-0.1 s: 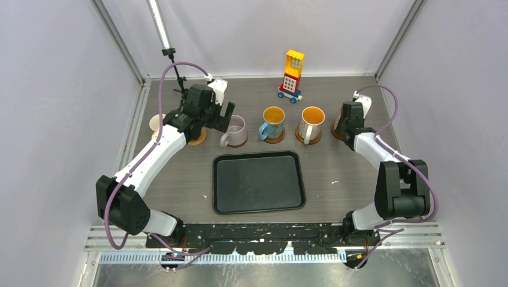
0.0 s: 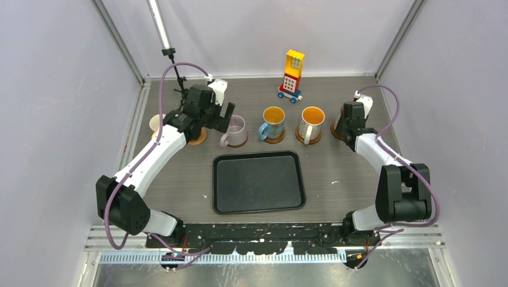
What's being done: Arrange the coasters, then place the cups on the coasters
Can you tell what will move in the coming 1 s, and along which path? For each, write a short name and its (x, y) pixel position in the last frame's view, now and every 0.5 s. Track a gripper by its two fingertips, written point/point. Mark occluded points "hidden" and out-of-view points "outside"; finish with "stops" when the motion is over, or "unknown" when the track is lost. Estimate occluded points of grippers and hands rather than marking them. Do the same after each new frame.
robot's left gripper: (204, 113)/(227, 122) (207, 122)/(228, 133) (185, 113)/(206, 115)
robot's right gripper: (343, 128)/(352, 131) (340, 123)/(357, 127) (325, 112)/(342, 112)

